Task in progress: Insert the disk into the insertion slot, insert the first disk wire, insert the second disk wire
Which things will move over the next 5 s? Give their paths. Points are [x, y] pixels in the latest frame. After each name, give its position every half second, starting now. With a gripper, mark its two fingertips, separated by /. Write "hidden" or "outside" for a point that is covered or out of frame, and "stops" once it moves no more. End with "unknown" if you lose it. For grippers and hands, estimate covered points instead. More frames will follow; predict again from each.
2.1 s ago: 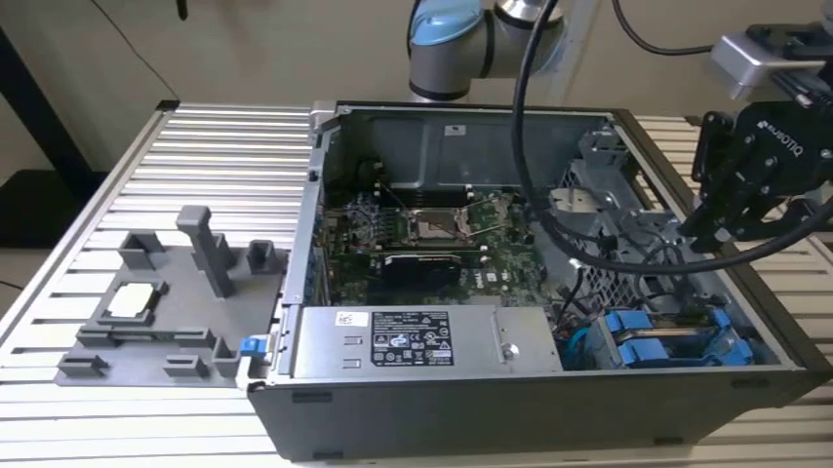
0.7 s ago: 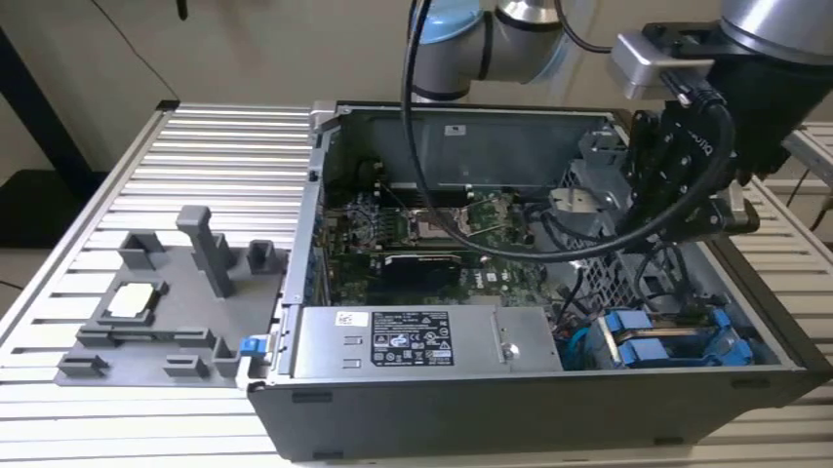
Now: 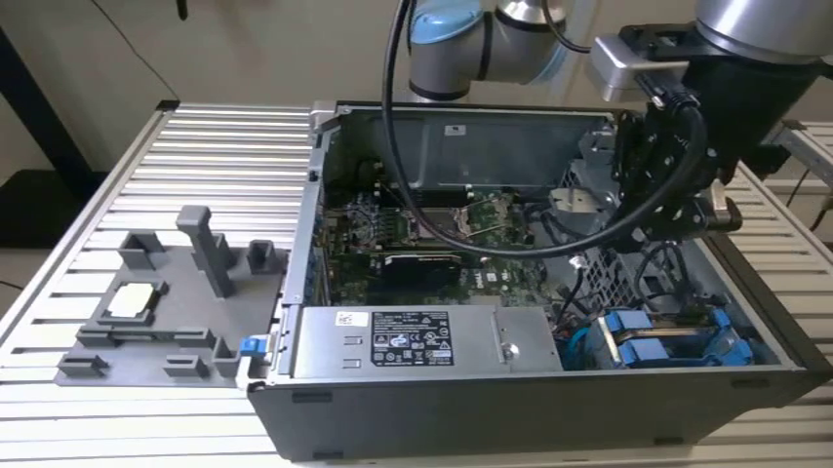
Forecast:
gripper: [616, 233]/[624, 247] [617, 234]/[625, 248] [615, 235]/[623, 250] [609, 234]/[617, 249] [600, 230]/[607, 244] [594, 226]/[602, 240] [596, 230]/[604, 243] stops

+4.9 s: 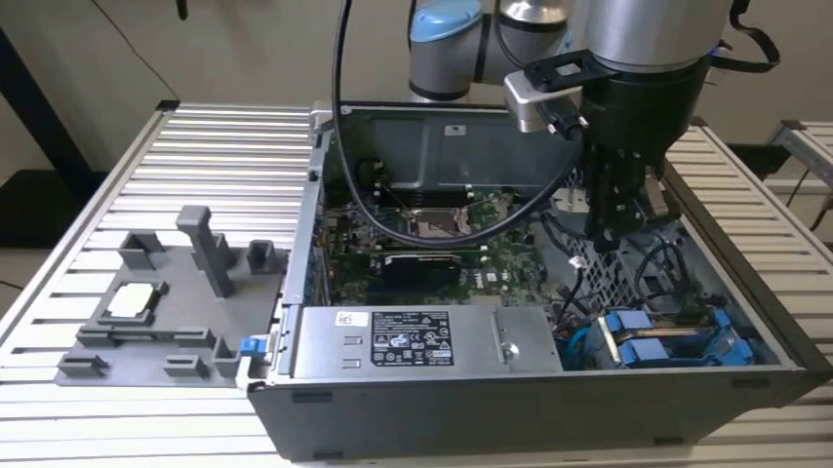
black disk cable with white tag: [573, 255] [575, 254] [577, 254] [578, 254] [581, 255] [585, 256] [588, 257] [596, 262] [602, 266] [606, 269] [610, 271]
gripper: [597, 234]/[605, 247] [597, 235]/[604, 247] [599, 238]/[602, 244] [599, 239]/[602, 243] [599, 239]/[602, 243] [602, 239]/[605, 244] [612, 243]/[615, 247] [623, 248]/[626, 252] [632, 256]/[635, 261] [640, 268]/[644, 273] [647, 278]/[651, 283]

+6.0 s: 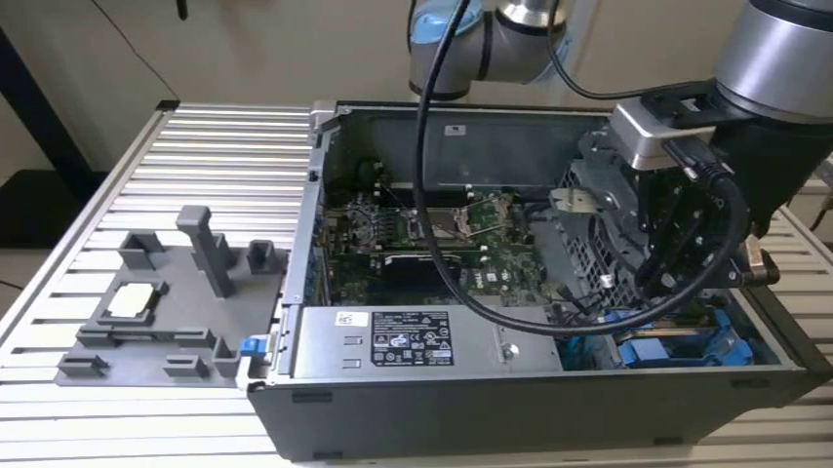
gripper: [648, 283]/[652, 289] [654, 285]/[657, 291] [655, 288]/[658, 294] [654, 291]/[657, 297] [658, 293]/[662, 299] [663, 295]/[666, 301] [663, 296]/[666, 302] [666, 297]/[670, 303] stops

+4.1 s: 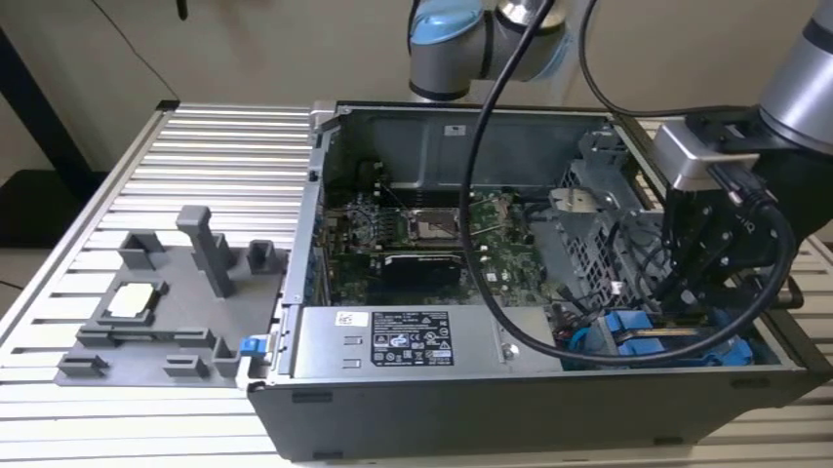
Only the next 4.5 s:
gripper: [667, 298]/[670, 304] [667, 299]/[671, 305] [670, 300]/[673, 306] [670, 302]/[673, 307] [668, 303]/[672, 309] [668, 305]/[671, 311] [667, 305]/[671, 311] [666, 301]/[673, 314] [672, 292]/[680, 306] [680, 283]/[688, 297]

